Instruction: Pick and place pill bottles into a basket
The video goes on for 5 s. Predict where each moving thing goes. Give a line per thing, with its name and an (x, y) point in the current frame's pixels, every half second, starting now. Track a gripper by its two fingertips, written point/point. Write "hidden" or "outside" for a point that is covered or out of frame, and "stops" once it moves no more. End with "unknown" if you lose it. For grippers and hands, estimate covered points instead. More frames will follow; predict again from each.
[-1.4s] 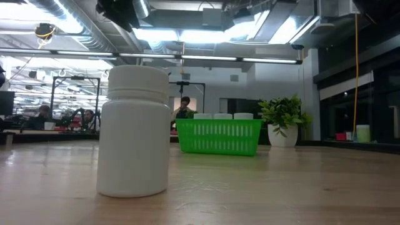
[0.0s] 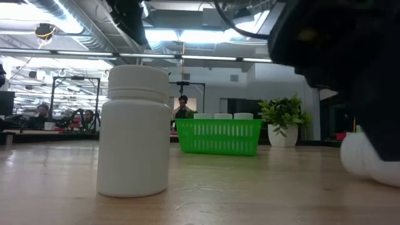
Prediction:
white pill bottle: (383, 159) (377, 157) (372, 156) (354, 144) (285, 86) (216, 29) (191, 15) (189, 15) stops
robot's left gripper: (143, 45)/(147, 44) (143, 45)/(147, 43) (144, 45)/(147, 43) (143, 45)/(147, 43) (154, 38)/(156, 29) (177, 1)/outside (182, 22)/(178, 2) (185, 20)/outside (189, 7)/outside (187, 7)/outside (188, 11)/outside
robot's right gripper: outside outside outside (350, 151)/(370, 153) (260, 66)/(271, 71) (210, 38)/(218, 40) (187, 22)/(195, 26) (185, 22)/(193, 26) (183, 21)/(191, 25) stops

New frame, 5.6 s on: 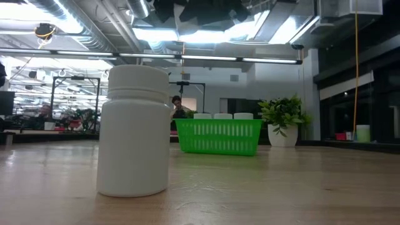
white pill bottle: (187, 15) (183, 17) (181, 24) (196, 48) (205, 86) (206, 96) (198, 106) (191, 121) (189, 131) stops
robot's left gripper: (188, 16)/(186, 5) (188, 15)/(185, 3) (181, 23)/(178, 13) (208, 49)/(207, 39) (205, 87)/(208, 79) (207, 95)/(213, 87) (201, 100)/(206, 94) (192, 115)/(198, 111) (188, 121)/(195, 117) (188, 122)/(195, 117) (183, 80)/(188, 70)
robot's right gripper: (181, 21)/(189, 25) (177, 19)/(193, 28) (230, 69)/(248, 70) (275, 53)/(297, 54) outside/(311, 3) outside/(310, 4) outside/(304, 4) outside/(303, 4) outside/(302, 6) outside/(302, 6) outside/(294, 4)

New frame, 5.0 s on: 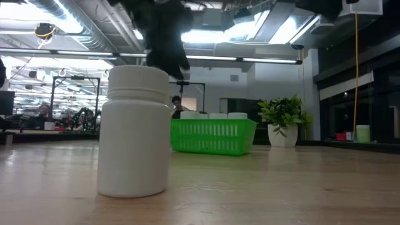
robot's left gripper: (183, 80)/(188, 70) (165, 27)/(171, 13) (127, 31)/(132, 20) (119, 20)/(120, 9) (106, 31)/(108, 21) (101, 41)/(103, 30) (100, 40)/(101, 29) (101, 40)/(101, 29) (102, 40)/(102, 30) (102, 41)/(103, 30) (100, 57)/(101, 47)
robot's right gripper: outside/(294, 4) outside outside outside/(144, 18) outside/(162, 56) outside/(147, 78) (78, 36)/(145, 110) (105, 62)/(153, 118) (137, 2)/(148, 100) outside/(122, 87) outside/(170, 40)

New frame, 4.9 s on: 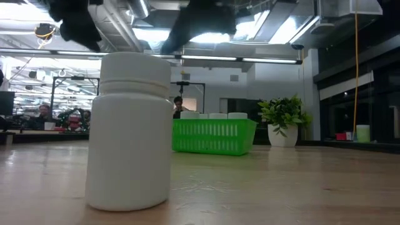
white pill bottle: (130, 133) (130, 133) (130, 133) (132, 133) (140, 132) (145, 132) (184, 67) (191, 32) (205, 78) (230, 83) (231, 88)
robot's left gripper: (101, 52)/(101, 42) (106, 59)/(107, 47) (107, 58)/(108, 47) (107, 59)/(107, 48) (106, 60)/(106, 48) (106, 59)/(106, 48) (106, 59)/(106, 48) (107, 59)/(107, 49) (107, 59)/(108, 49) (111, 58)/(113, 49) (117, 52)/(121, 42)
robot's right gripper: (123, 3)/(165, 54) (144, 11)/(186, 56) outside/(180, 49) (88, 52)/(154, 97) (94, 118)/(153, 132) (116, 125)/(147, 133) (174, 72)/(182, 73) (183, 35)/(191, 39) (196, 88)/(200, 88) (226, 78)/(230, 83) (224, 86)/(227, 90)

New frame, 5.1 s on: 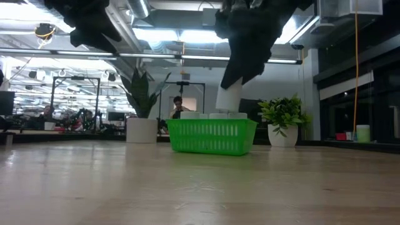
white pill bottle: (230, 89) (226, 97) (222, 105) (218, 112) (217, 121) (216, 129) (210, 131) (206, 132) stops
robot's left gripper: (117, 53)/(121, 42) (117, 52)/(123, 41) (118, 52)/(123, 41) (118, 52)/(123, 41) (118, 52)/(123, 41) (118, 51)/(124, 40) (118, 51)/(124, 40) (117, 52)/(122, 41) (68, 73)/(60, 57) outside outside
robot's right gripper: (223, 89)/(226, 94) (219, 92)/(221, 96) (213, 107)/(215, 111) (211, 110)/(213, 113) (208, 117)/(210, 119) (204, 123)/(206, 126) (201, 121)/(206, 125) (179, 55)/(185, 63) outside outside/(277, 6) (277, 6)/(281, 20)

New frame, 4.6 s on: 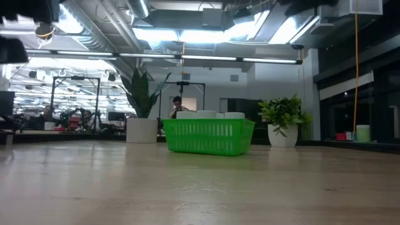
white pill bottle: hidden hidden hidden hidden hidden (18, 85) (121, 78) (187, 80) (221, 88) (223, 94) (224, 97)
robot's left gripper: outside outside outside outside outside (34, 102)/(30, 86) (145, 77)/(147, 66) (213, 85)/(215, 76) (230, 98)/(233, 90) (233, 103)/(235, 97) (233, 104)/(236, 99)
robot's right gripper: (279, 5)/(285, 16) outside/(279, 13) outside/(278, 7) outside/(277, 10) outside/(277, 10) outside/(277, 10) outside/(277, 10) (281, 5)/(280, 17) (284, 10)/(283, 22) stops

